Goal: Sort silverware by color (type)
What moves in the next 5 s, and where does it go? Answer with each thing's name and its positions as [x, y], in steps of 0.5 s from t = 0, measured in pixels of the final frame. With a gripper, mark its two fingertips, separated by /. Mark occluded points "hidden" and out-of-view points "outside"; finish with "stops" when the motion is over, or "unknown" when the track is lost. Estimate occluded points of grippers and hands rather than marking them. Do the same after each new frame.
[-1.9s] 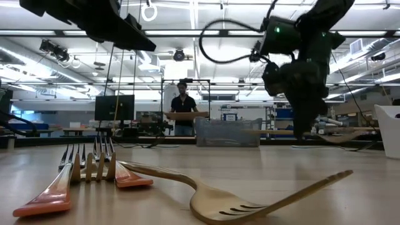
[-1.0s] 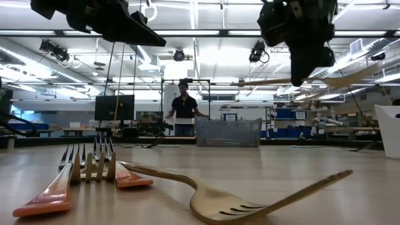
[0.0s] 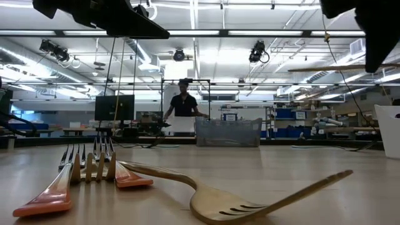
gold fork: [384, 67] [399, 73] hidden hidden hidden hidden hidden hidden hidden hidden hidden
white plastic bin: [390, 131] [390, 131] [390, 131] [390, 131] [391, 130] [395, 129] [396, 129] [399, 123] hidden hidden hidden
robot's right gripper: [370, 72]/[370, 72] outside outside outside outside outside outside outside outside outside outside

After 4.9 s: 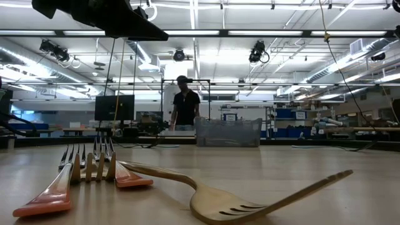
robot's left gripper: [167, 37]/[162, 34] [167, 37]/[162, 34] [166, 38]/[162, 35] [166, 38]/[162, 35] [166, 38]/[161, 35] [166, 38]/[162, 35] [166, 39]/[161, 36] [164, 43]/[159, 40] [164, 42]/[159, 39] [164, 42]/[159, 38] [153, 50]/[147, 41]
robot's right gripper: outside outside outside outside outside outside outside outside outside [391, 81]/[395, 84] [309, 57]/[312, 61]

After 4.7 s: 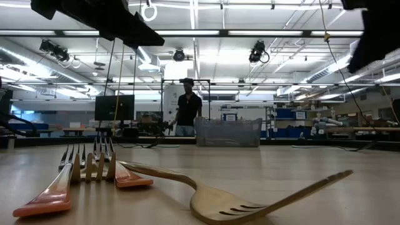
robot's left gripper: [162, 42]/[157, 37] [139, 52]/[130, 41] [117, 63]/[108, 49] [123, 82]/[114, 73] [129, 94]/[118, 85] [116, 124]/[98, 118] [104, 136]/[89, 137] [125, 118]/[115, 119] [128, 131]/[122, 134] [140, 130]/[137, 133] [139, 136]/[138, 138]
robot's right gripper: [349, 70]/[351, 73] [283, 48]/[286, 53] [260, 48]/[264, 54] [253, 64]/[257, 69] [241, 71]/[244, 76] [242, 76]/[246, 80] [243, 78]/[247, 82] [244, 79]/[248, 83] stops

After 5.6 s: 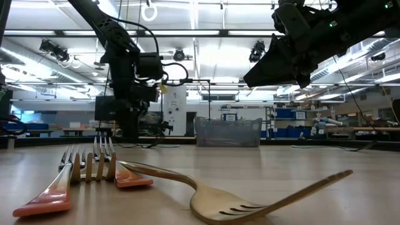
silver fork: [138, 146] [138, 146] [136, 145] [119, 142] [106, 140] [89, 134] [80, 130] [71, 124] [68, 126] [55, 129] [54, 105]
fork with pale handle: [146, 146] [146, 146] [146, 146] [136, 145] [131, 145] [123, 144] [112, 144] stops
robot's left gripper: [134, 138]/[131, 139] [132, 144]/[129, 146] [124, 148]/[123, 148] [111, 144]/[111, 144] [97, 140]/[97, 140] [83, 135]/[83, 135] [74, 129]/[73, 129] [66, 123]/[65, 123] [63, 125]/[62, 126] [49, 129]/[48, 128] [52, 118]/[51, 118]
robot's right gripper: [245, 81]/[248, 85] [245, 80]/[248, 84] [244, 78]/[247, 83] [244, 78]/[247, 82] [244, 78]/[247, 82] [244, 78]/[247, 82] [244, 78]/[247, 82] [242, 74]/[245, 79] [241, 69]/[244, 75] stops

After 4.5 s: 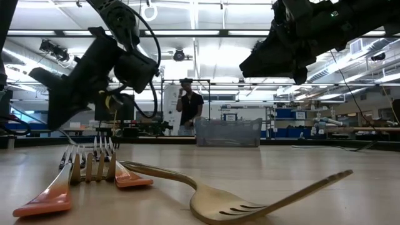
silver fork: [55, 129] [54, 105] [54, 81] [42, 57] [19, 39] [7, 25] [3, 13] hidden hidden hidden hidden
robot's left gripper: [49, 129]/[48, 128] [52, 118]/[51, 118] [56, 94]/[54, 93] [30, 60]/[28, 59] outside outside outside outside outside outside outside
robot's right gripper: [241, 69]/[244, 75] [242, 69]/[245, 75] [245, 63]/[248, 70] [244, 59]/[246, 66] [241, 61]/[244, 67] [234, 57]/[237, 62] [229, 47]/[232, 52] [226, 48]/[229, 54] stops

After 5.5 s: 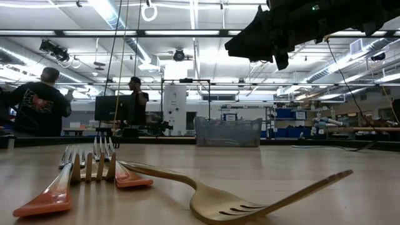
robot's left gripper: outside outside outside outside outside [38, 64]/[26, 64] [79, 80]/[69, 84] [98, 103]/[87, 107] [109, 111]/[100, 114] [125, 116]/[116, 119] [123, 120]/[114, 122]
robot's right gripper: [226, 48]/[229, 54] [226, 48]/[229, 54] [226, 48]/[229, 54] [226, 48]/[229, 54] [227, 52]/[231, 59] [233, 47]/[235, 55] [237, 47]/[239, 56] stops

